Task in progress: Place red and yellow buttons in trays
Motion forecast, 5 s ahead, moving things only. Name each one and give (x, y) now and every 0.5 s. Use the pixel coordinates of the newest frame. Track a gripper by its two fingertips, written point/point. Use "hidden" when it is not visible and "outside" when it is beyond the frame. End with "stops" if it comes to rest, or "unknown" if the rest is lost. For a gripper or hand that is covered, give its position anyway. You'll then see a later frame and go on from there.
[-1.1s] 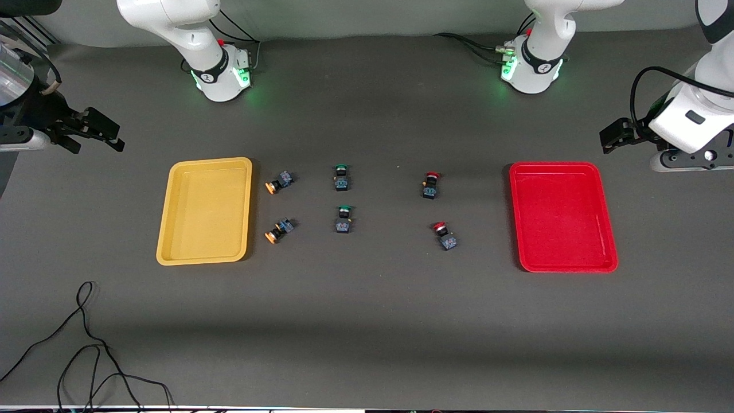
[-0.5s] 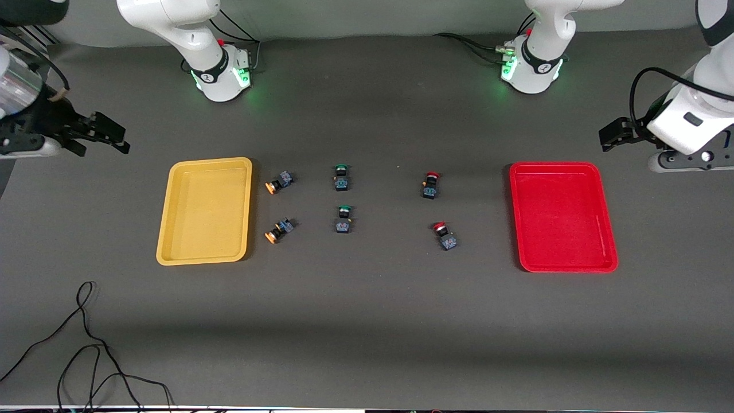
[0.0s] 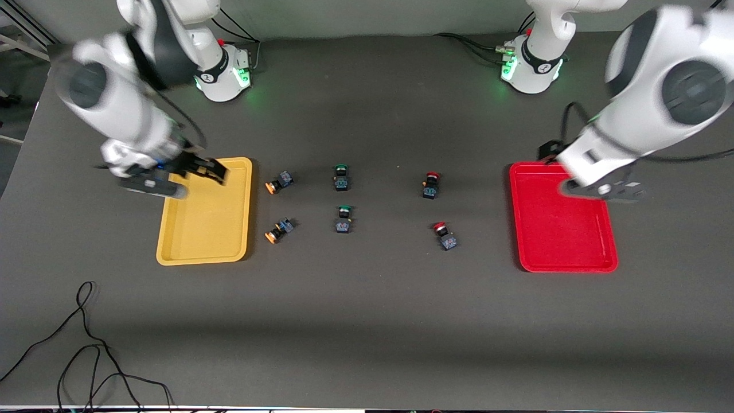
yellow-capped push button: (279, 182) (279, 182) (279, 182) (279, 182) (279, 183) (270, 190) (233, 198) (206, 194) (215, 193) stops
red-capped push button: (430, 185) (430, 185) hidden hidden hidden hidden hidden (557, 174) (543, 190) (542, 193) hidden
robot's left gripper: (549, 162)/(594, 165) (454, 198)/(489, 195) (418, 196)/(448, 192) (417, 191)/(445, 188) (418, 192)/(437, 190) (439, 185)/(453, 182) (545, 162)/(563, 161) (549, 178)/(564, 178) (533, 195)/(551, 195) (535, 186)/(571, 186) (455, 232)/(487, 221)
robot's right gripper: (188, 176)/(222, 182) (255, 187)/(276, 205) (260, 182)/(278, 202) (267, 171)/(286, 191) (276, 173)/(288, 187) (278, 183)/(286, 193) (225, 196)/(234, 206) (206, 189)/(214, 197) (212, 187)/(223, 197) (203, 197)/(221, 215) (267, 213)/(286, 231)

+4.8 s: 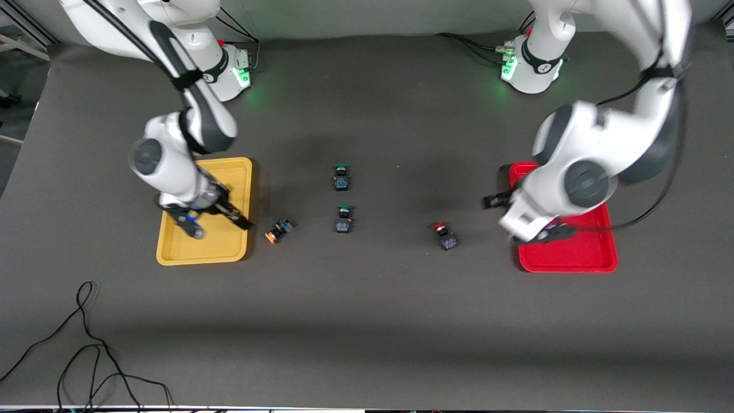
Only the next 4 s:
yellow-capped push button: (279, 231) (279, 231) (277, 231) (270, 235) (204, 231) (209, 230) stops
red-capped push button: (445, 236) (445, 236) hidden hidden hidden (559, 212) (564, 221) stops
robot's left gripper: (494, 202)/(530, 196) (445, 248)/(473, 236) (425, 239)/(451, 228) (435, 237)/(445, 232) (474, 205)/(487, 201) (551, 202)/(564, 202) (566, 216)/(577, 218) (569, 207)/(603, 212) (569, 169)/(614, 166)
robot's right gripper: (231, 208)/(250, 226) (275, 219)/(294, 238) (278, 221)/(294, 237) (276, 230)/(282, 237) (208, 226)/(215, 233) (212, 225)/(219, 232) (206, 222)/(220, 237) (178, 222)/(201, 238) (127, 207)/(163, 213)

